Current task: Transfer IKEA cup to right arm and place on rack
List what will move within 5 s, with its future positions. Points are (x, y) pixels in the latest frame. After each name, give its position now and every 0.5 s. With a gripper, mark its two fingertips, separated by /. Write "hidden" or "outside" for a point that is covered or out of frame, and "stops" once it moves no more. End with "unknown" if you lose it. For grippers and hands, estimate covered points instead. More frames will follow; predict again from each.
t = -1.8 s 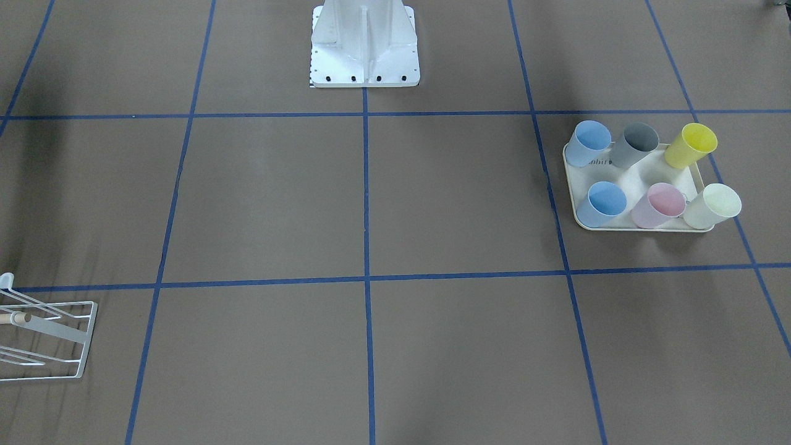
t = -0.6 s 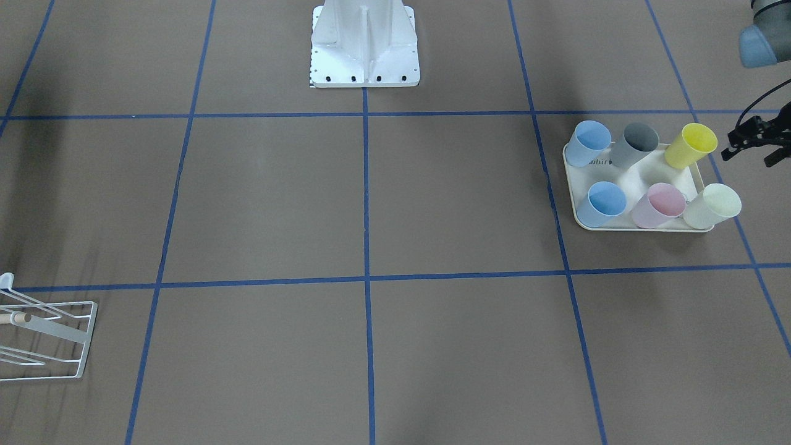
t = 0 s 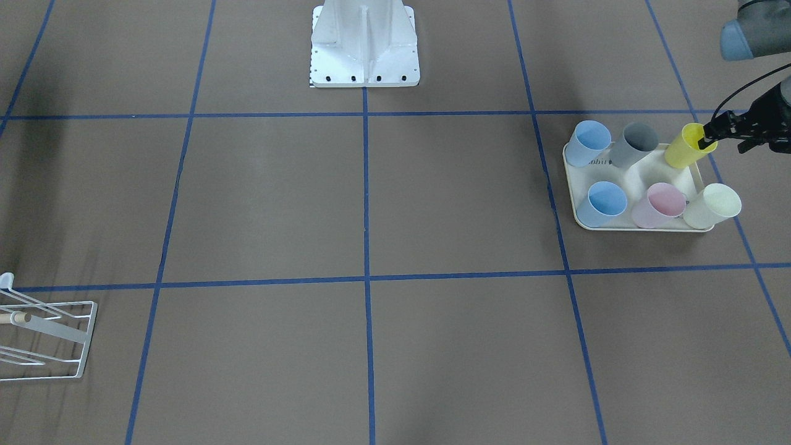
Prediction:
yellow cup: (691, 145) (691, 145) (707, 144) (725, 143) (696, 145) (597, 153) (513, 152) (447, 142) (394, 131) (384, 115) (368, 100)
robot's left gripper: (737, 152)/(701, 148) (730, 144)/(698, 141) (710, 145)/(704, 144) (735, 138)/(734, 138) (745, 143)/(744, 142) (651, 152)/(651, 152) (492, 150)/(491, 150) (415, 141)/(414, 141) (403, 132)/(403, 131) (390, 113)/(390, 113) (369, 95)/(369, 95)
robot's right gripper: outside outside outside outside outside (116, 182)/(78, 198) (220, 151)/(188, 174) (306, 116)/(286, 142) (334, 103)/(330, 120) (334, 97)/(338, 112) (336, 98)/(341, 111)

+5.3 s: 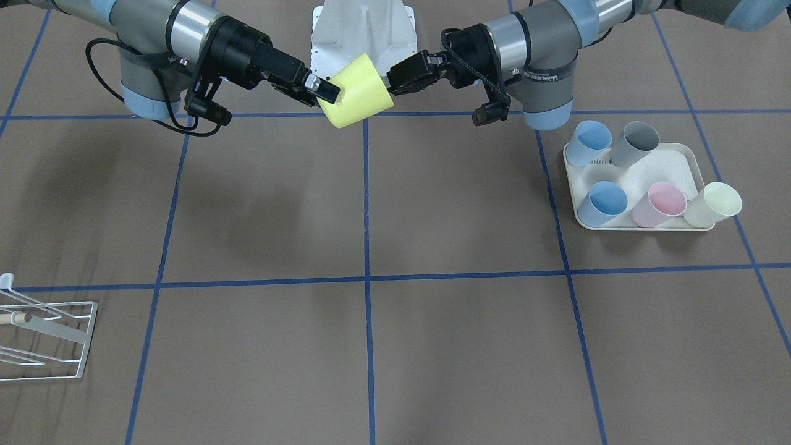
yellow cup: (356, 91) (353, 88) (339, 95) (303, 122) (268, 150) (235, 174) (210, 190) (184, 206) (172, 214) (148, 221) (89, 240)
robot's left gripper: (363, 92)/(363, 92) (360, 87)/(360, 87) (357, 87)/(357, 86) (372, 97)/(373, 84) (454, 155)/(456, 134) (621, 240)/(597, 225) (773, 244)/(728, 232) outside/(753, 209) (776, 208)/(737, 202) (754, 207)/(720, 201) (737, 205)/(719, 202)
robot's right gripper: (338, 97)/(342, 110) (339, 99)/(343, 111) (341, 95)/(345, 106) (336, 95)/(341, 106) (273, 136)/(278, 152) (220, 188)/(209, 205) (178, 215)/(158, 230) (173, 215)/(152, 230) (173, 214)/(152, 229) (172, 214)/(151, 230) (134, 226)/(111, 241)

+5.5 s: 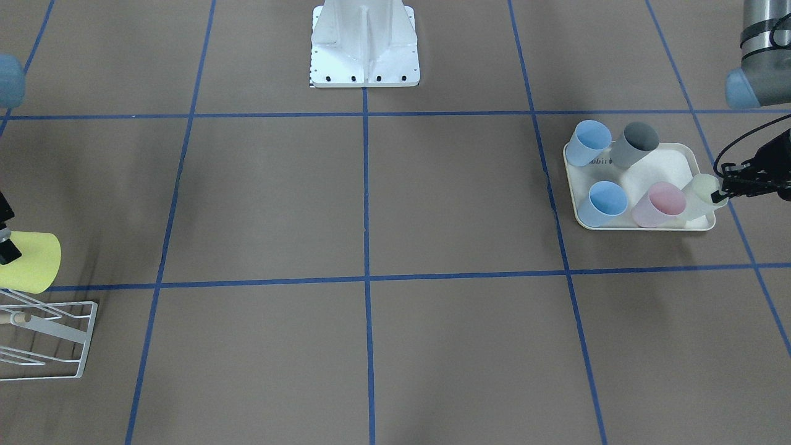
yellow cup: (25, 261) (19, 265) (13, 269) (8, 273) (19, 283) (27, 290) stops
white cup: (700, 197) (718, 195) (737, 193) (756, 192) (675, 179) (580, 164) (461, 145) (390, 121) (337, 102) (326, 99) (317, 98)
robot's left gripper: (715, 201)/(714, 201) (746, 206)/(745, 206) (772, 200)/(771, 200) (781, 192)/(780, 192) (738, 181)/(737, 181) (596, 158)/(595, 158) (480, 143)/(479, 143) (381, 118)/(380, 118) (351, 105)/(351, 104) (341, 102)/(340, 101) (332, 101)/(332, 100)
robot's right gripper: (12, 262)/outside outside outside outside (16, 277)/outside (31, 263)/outside (80, 216)/(52, 232) (163, 157)/(169, 174) (229, 131)/(254, 138) (266, 117)/(294, 121) (283, 113)/(309, 117)

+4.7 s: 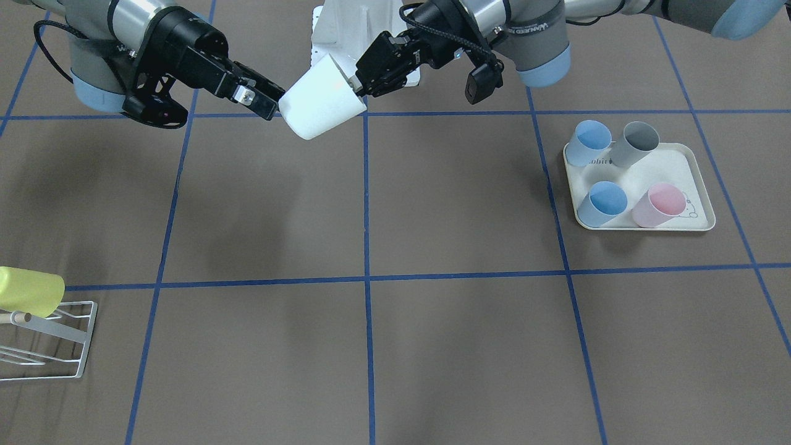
white cup: (321, 98) (313, 99) (308, 102) (291, 113) (259, 132) (217, 154) (168, 175) (116, 195) (74, 209) (41, 218) hidden
robot's left gripper: (337, 102)/(337, 101) (329, 101)/(328, 101) (323, 102)/(322, 100) (351, 119)/(336, 102) (463, 177)/(435, 163) (630, 217)/(590, 213) (709, 216)/(663, 214) (714, 201)/(672, 201) (703, 201)/(668, 202) (674, 201)/(665, 202) (663, 202)/(661, 202)
robot's right gripper: (275, 113)/(302, 118) (288, 113)/(314, 117) (295, 114)/(316, 118) (287, 118)/(304, 126) (251, 138)/(258, 153) (188, 166)/(182, 186) (129, 187)/(114, 206) (103, 201)/(84, 219) (88, 207)/(67, 225) (35, 221)/(8, 236) outside

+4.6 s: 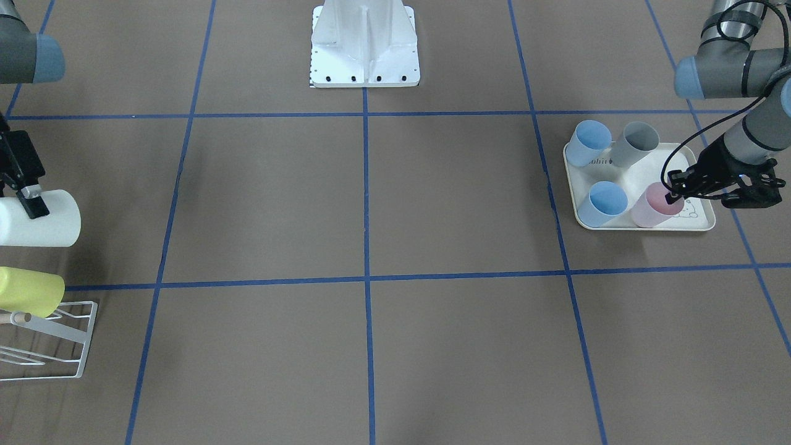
pink cup: (658, 204) (665, 204) (671, 204) (675, 203) (672, 200) (669, 197) (668, 196) (667, 194) stops
robot's left gripper: (670, 201)/(664, 201) (664, 202)/(663, 202) (688, 202)/(687, 202) (693, 201)/(692, 201) (691, 198)/(689, 198) (687, 195)/(685, 194) (686, 194)/(685, 194) (686, 192)/(685, 192) stops
robot's right gripper: (24, 226)/outside outside outside outside outside outside outside outside outside stops

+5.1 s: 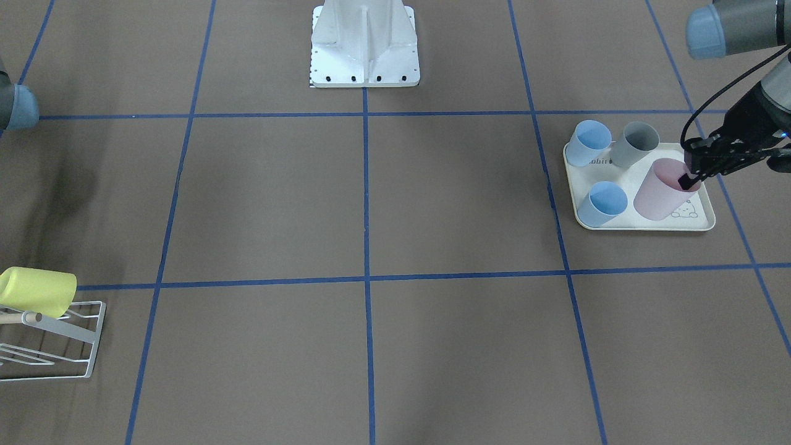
pink cup: (666, 189) (663, 189) (636, 187) (561, 181) (485, 175) (419, 163) (379, 148) (360, 133) (342, 118) (330, 106) (328, 100)
robot's left gripper: (685, 187)/(683, 186) (684, 187)/(682, 187) (669, 187)/(668, 187) (602, 176)/(601, 176) (506, 164)/(505, 165) (415, 153)/(415, 152) (374, 137)/(374, 137) (360, 129)/(359, 128) (347, 113)/(347, 113) (341, 98)/(341, 98) (336, 91)/(336, 90)
robot's right gripper: outside outside outside (1, 244)/outside (96, 200)/(95, 225) (209, 153)/(222, 178) (273, 123)/(295, 141) (287, 112)/(317, 127) (286, 111)/(320, 126) (287, 110)/(320, 125) (289, 105)/(322, 121)

